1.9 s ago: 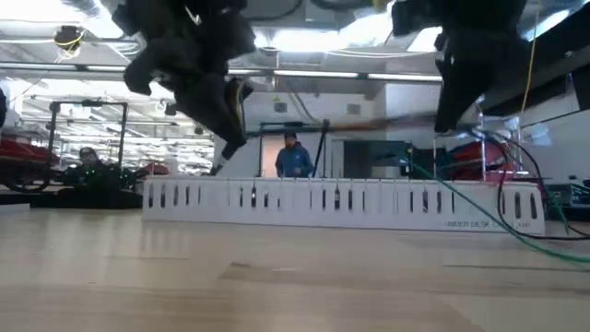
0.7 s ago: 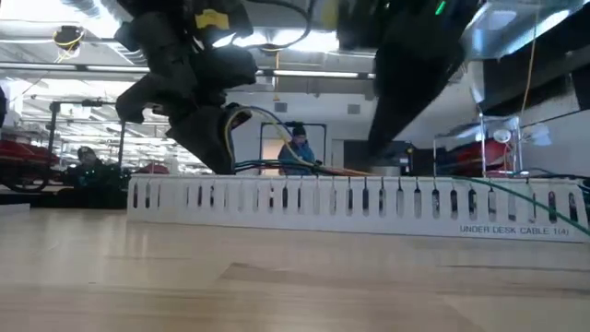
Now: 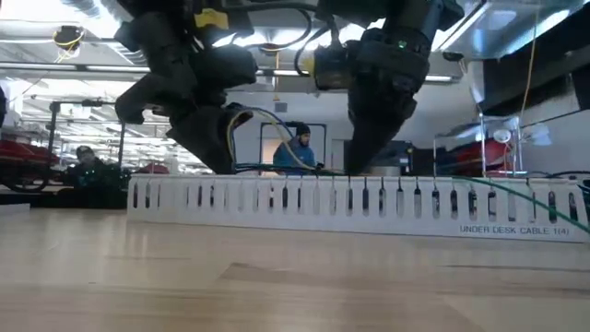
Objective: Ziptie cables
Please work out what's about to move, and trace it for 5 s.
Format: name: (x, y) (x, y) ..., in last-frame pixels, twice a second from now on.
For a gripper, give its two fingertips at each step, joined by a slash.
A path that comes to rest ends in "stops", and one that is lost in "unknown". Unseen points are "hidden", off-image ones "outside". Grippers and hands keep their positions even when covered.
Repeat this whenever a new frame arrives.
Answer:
white slotted cable duct: (348, 204) (330, 205) (321, 204) (315, 204) (299, 203) (292, 203) (296, 203) (309, 204) (312, 204) stops
bundle of coloured cables: (406, 186) (398, 189) (396, 189) (393, 189) (381, 178) (371, 184) (369, 194) (373, 191) (377, 189) (381, 188) (383, 187)
left gripper: (230, 182)/(236, 177) (208, 184)/(214, 180) (206, 184)/(211, 180) (201, 184)/(206, 180) (176, 158)/(182, 154) (154, 171)/(161, 168) (145, 195)/(158, 192) (139, 194)/(164, 191) (137, 194)/(164, 191) stops
right gripper: (347, 178)/(354, 176) (440, 196)/(448, 193) (468, 197)/(477, 195) (483, 197)/(491, 195) (471, 197)/(479, 194) (464, 196)/(472, 194) (454, 176)/(462, 174) (431, 125)/(440, 124) (456, 133)/(465, 131) (480, 142)/(490, 139) (512, 153)/(532, 153)

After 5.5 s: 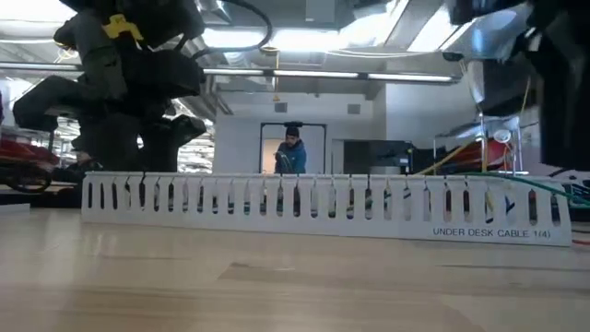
bundle of coloured cables: (383, 187) (383, 187) (384, 186) (384, 194) (384, 197) (384, 197) (384, 197) (385, 198) (386, 200) stops
right gripper: (549, 166)/(586, 172) (586, 236)/(588, 231) (584, 140)/(588, 138) (586, 208)/(588, 206) (577, 148)/(572, 146) (535, 146)/(515, 135) (581, 205)/(577, 199) (500, 126)/(496, 115) (509, 131)/(500, 122) (548, 165)/(536, 162) (513, 148)/(499, 143)

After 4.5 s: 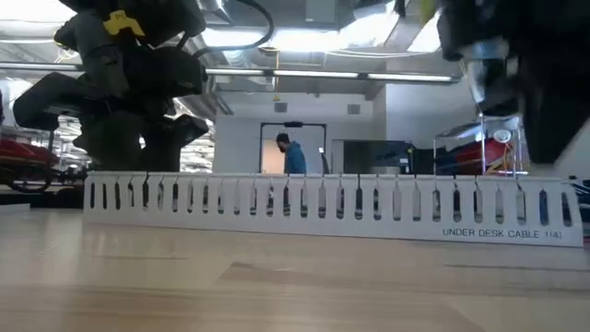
white slotted cable duct: (323, 205) (323, 205) (324, 205) (324, 206) (339, 206) (352, 206) (358, 206) stops
bundle of coloured cables: (386, 202) (387, 203) (387, 207) (388, 207) (400, 207) (412, 207) (417, 207) stops
long white duct cover: (2, 209) (2, 209) (2, 209) (2, 209) (2, 209) (2, 209) (2, 209) (2, 209) (2, 209) (8, 211) (35, 214)
left gripper: (134, 195)/(163, 191) (134, 195)/(163, 191) (134, 195)/(163, 191) (133, 194)/(163, 190) (157, 189)/(181, 187) (182, 159)/(197, 161) (122, 139)/(129, 140) (19, 162)/(25, 158) (0, 199)/(1, 196) (0, 208)/(0, 204) (50, 175)/(54, 171)
right gripper: (548, 165)/(536, 162) (513, 148)/(499, 143) (538, 215)/(524, 210) (433, 113)/(429, 109) (350, 135)/(344, 129) (336, 157)/(330, 152) (311, 145)/(306, 139) (310, 130)/(304, 122) (322, 148)/(318, 140) (324, 152)/(319, 143) (319, 138)/(314, 130)

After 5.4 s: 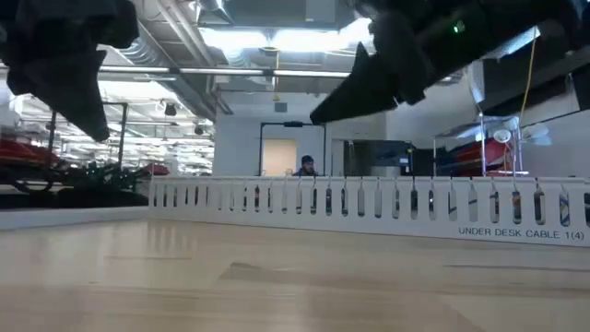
white slotted cable duct: (358, 206) (358, 206) (358, 206) (369, 206) (378, 206) (387, 207) (387, 207) (387, 207) (387, 207) (387, 207) (397, 207)
bundle of coloured cables: (417, 207) (417, 207) (417, 207) (427, 207) (434, 207) (441, 206) (441, 206) (441, 206) (441, 206) (441, 206) (448, 206)
long white duct cover: (60, 218) (60, 218) (60, 218) (63, 217) (81, 156) (100, 96) (102, 79) (109, 70) (119, 68) (166, 66) (205, 66)
left gripper: (100, 142)/(108, 137) (100, 155)/(116, 152) (85, 212)/(105, 207) (85, 211)/(100, 207) (122, 142)/(134, 136) (159, 72)/(169, 66) (161, 21)/(173, 19) outside outside outside outside
right gripper: (314, 125)/(310, 116) (312, 158)/(308, 148) (314, 169)/(310, 161) (315, 170)/(311, 161) (300, 133)/(293, 122) (284, 96)/(275, 82) (284, 54)/(273, 42) (281, 27)/(269, 18) (277, 10)/(265, 5) (265, 1)/(254, 0) (261, 0)/(252, 0)

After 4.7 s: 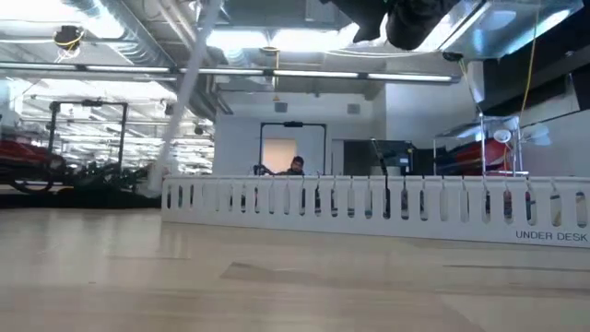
white slotted cable duct: (387, 207) (404, 207) (404, 207) (404, 207) (404, 207) (370, 205) (287, 202) (254, 200) (254, 200) (247, 200) (196, 201)
bundle of coloured cables: (441, 206) (454, 206) (454, 206) (454, 204) (454, 203) (428, 203) (363, 202) (336, 202) (336, 202) (332, 204) (299, 207)
long white duct cover: (194, 66) (212, 66) (186, 46) (350, 50) (438, 83) (496, 99) (537, 77) (557, 64) (562, 56) (559, 58) (535, 92)
left gripper: outside outside outside (188, 81)/(195, 75) (211, 148)/(220, 137) (196, 203)/(207, 191) (115, 216)/(129, 206) (161, 164)/(173, 155) (292, 99)/(300, 91) (392, 153)/(401, 147) (282, 185)/(299, 182)
right gripper: (258, 0)/(249, 0) (263, 0)/(254, 0) outside (376, 2)/(346, 0) (379, 43)/(354, 54) (408, 72)/(382, 91) (473, 67)/(435, 82) (487, 37)/(443, 53) (469, 0)/(425, 17) (464, 8)/(421, 15) (455, 70)/(421, 68)

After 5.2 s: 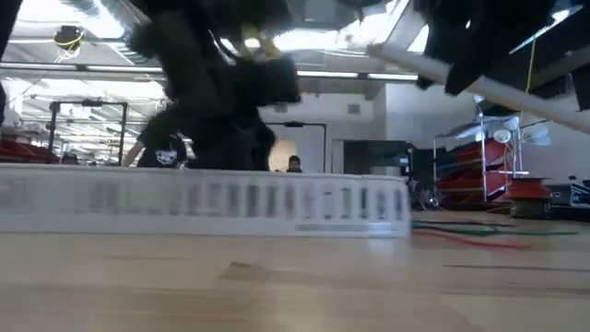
white slotted cable duct: (175, 201) (162, 202) (157, 202) (157, 202) (157, 202) (157, 202) (157, 202) (157, 202) (157, 202) (158, 202) (162, 202)
long white duct cover: (525, 106) (522, 109) (521, 111) (529, 112) (537, 116) (546, 146) (537, 179) (530, 191) (524, 197) (522, 202) (524, 203)
left gripper: (238, 198)/(258, 196) (288, 162)/(298, 157) (316, 130)/(325, 115) (311, 121)/(316, 96) (309, 155)/(314, 136) (324, 208)/(316, 193) (334, 216)/(321, 202) (336, 218)/(324, 204) (336, 222)/(326, 207) (338, 225)/(329, 209) (343, 227)/(333, 209)
right gripper: (452, 95)/(421, 89) (450, 104)/(419, 97) (450, 108)/(419, 101) (462, 112)/(427, 102) (469, 116)/(431, 111) (466, 151)/(433, 142) (448, 181)/(419, 172) (438, 195)/(410, 184) (431, 205)/(403, 192) (426, 211)/(399, 197) (426, 211)/(398, 197)

